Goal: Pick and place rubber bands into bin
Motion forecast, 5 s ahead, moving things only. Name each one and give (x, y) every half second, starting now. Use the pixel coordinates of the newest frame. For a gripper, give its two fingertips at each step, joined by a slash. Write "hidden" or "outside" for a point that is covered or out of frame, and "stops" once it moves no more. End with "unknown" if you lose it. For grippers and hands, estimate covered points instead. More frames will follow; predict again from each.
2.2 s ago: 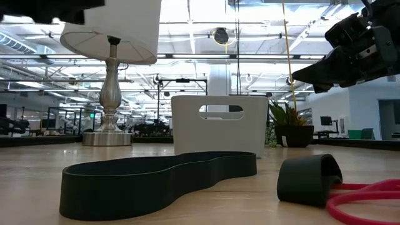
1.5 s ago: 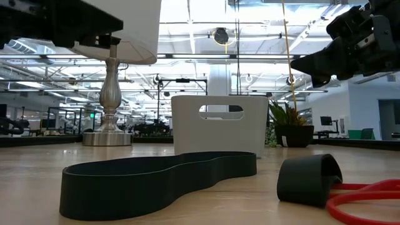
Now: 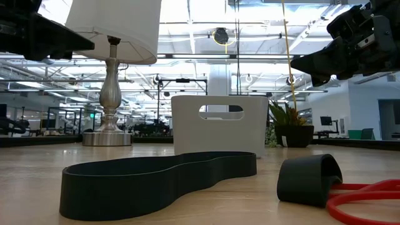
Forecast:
short wide black rubber band: (310, 180) (310, 180) (310, 180) (310, 180) (310, 180) (310, 180) (308, 156) (277, 80) (223, 45) (217, 96) hidden
robot's left gripper: (93, 45)/(93, 45) (95, 44)/(92, 44) (96, 46)/(93, 46) (97, 47)/(95, 46) (97, 47)/(95, 47) (97, 49)/(95, 49) (96, 53)/(94, 53) (96, 53)/(94, 53) (96, 56)/(93, 56) (94, 66)/(92, 66) (94, 66)/(92, 66)
robot's right gripper: (294, 81)/(294, 81) (293, 68)/(291, 69) (310, 8)/(289, 21) (313, 4)/(273, 19) (349, 150)/(284, 139) (326, 181)/(269, 166) (304, 188)/(288, 185) (270, 28)/(269, 29) (209, 67)/(209, 67) (212, 106)/(212, 106) (214, 109)/(213, 110)

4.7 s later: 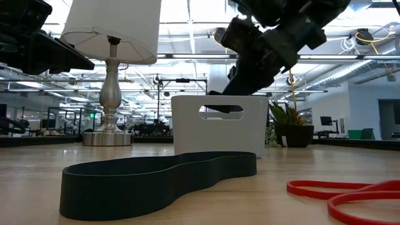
robot's left gripper: (94, 66)/(92, 66) (94, 66)/(92, 66) (94, 66)/(92, 66) (94, 66)/(92, 66) (94, 66)/(92, 66) (102, 54)/(100, 54) (174, 28)/(173, 27) (335, 16)/(343, 6) (343, 104)/(396, 82) (339, 150)/(386, 145) (347, 205)/outside
robot's right gripper: (216, 110)/(215, 110) (214, 109)/(213, 111) (226, 35)/(220, 43) outside (302, 36)/(302, 36) (322, 54)/(322, 54) (317, 61)/(317, 61) (317, 61)/(317, 61) (317, 57)/(317, 57) (315, 48)/(315, 48) (314, 52)/(314, 52)

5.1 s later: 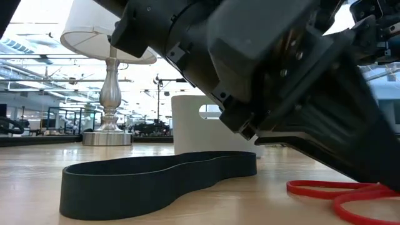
red rubber band: (363, 200) hidden hidden hidden (289, 10) hidden hidden hidden hidden (212, 86) (214, 113)
robot's left gripper: (346, 210)/outside (371, 172)/(371, 172) outside outside outside outside outside (204, 15)/(204, 15) (207, 31)/(207, 31) (215, 79)/(215, 79) (217, 99)/(217, 99)

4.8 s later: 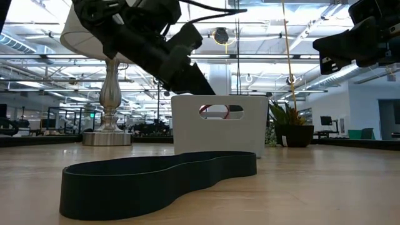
robot's left gripper: (217, 99)/(217, 99) (215, 101)/(216, 100) (214, 84)/(216, 80) outside (110, 23)/(109, 23) (104, 53)/(104, 52) (110, 58)/(110, 58) (111, 63)/(110, 62) (111, 63)/(110, 62) (111, 66)/(109, 65) (110, 72)/(108, 71)
robot's right gripper: (314, 54)/(314, 54) (314, 54)/(314, 54) (315, 54)/(315, 54) (315, 55)/(315, 55) (315, 62)/(315, 62) (316, 68)/(316, 68) (323, 49)/(319, 50) outside outside outside outside

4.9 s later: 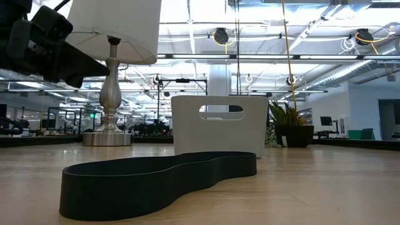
thin purple rubber band: hidden hidden hidden (317, 12) (255, 41) hidden hidden hidden hidden hidden hidden
robot's left gripper: (110, 71)/(109, 70) (110, 72)/(108, 71) (109, 74)/(108, 73) (109, 74)/(108, 73) (109, 74)/(108, 73) (110, 73)/(108, 73) (109, 74)/(108, 73) (108, 79)/(107, 79) (108, 79)/(107, 78) (136, 14)/(136, 14) (153, 25)/(150, 20)
robot's right gripper: outside outside outside outside (256, 20)/(256, 20) (227, 70)/(227, 70) (220, 85)/(220, 85) (267, 37)/(267, 37) (288, 68)/(288, 68) (290, 75)/(290, 75) (290, 77)/(290, 77)

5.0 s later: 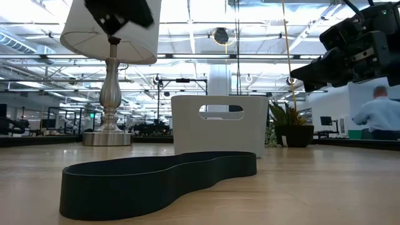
long wide black rubber band: (158, 184) (158, 184) (158, 184) (158, 184) (162, 128) (166, 72) (170, 16) (190, 51) (210, 87) (222, 114) (222, 121)
robot's left gripper: (153, 25)/(150, 20) (172, 129)/(164, 126) (170, 143)/(166, 134) (177, 137)/(173, 125) (172, 189)/(167, 198) (166, 177)/(166, 178) outside (208, 25)/(208, 25) (216, 94)/(216, 94) (215, 100)/(216, 101) (211, 93)/(212, 95)
robot's right gripper: (290, 77)/(290, 77) (290, 76)/(290, 76) (290, 75)/(290, 75) (289, 74)/(289, 74) (289, 75)/(289, 75) (289, 72)/(289, 72) (289, 73)/(289, 73) (288, 62)/(288, 62) (288, 68)/(288, 68) stops

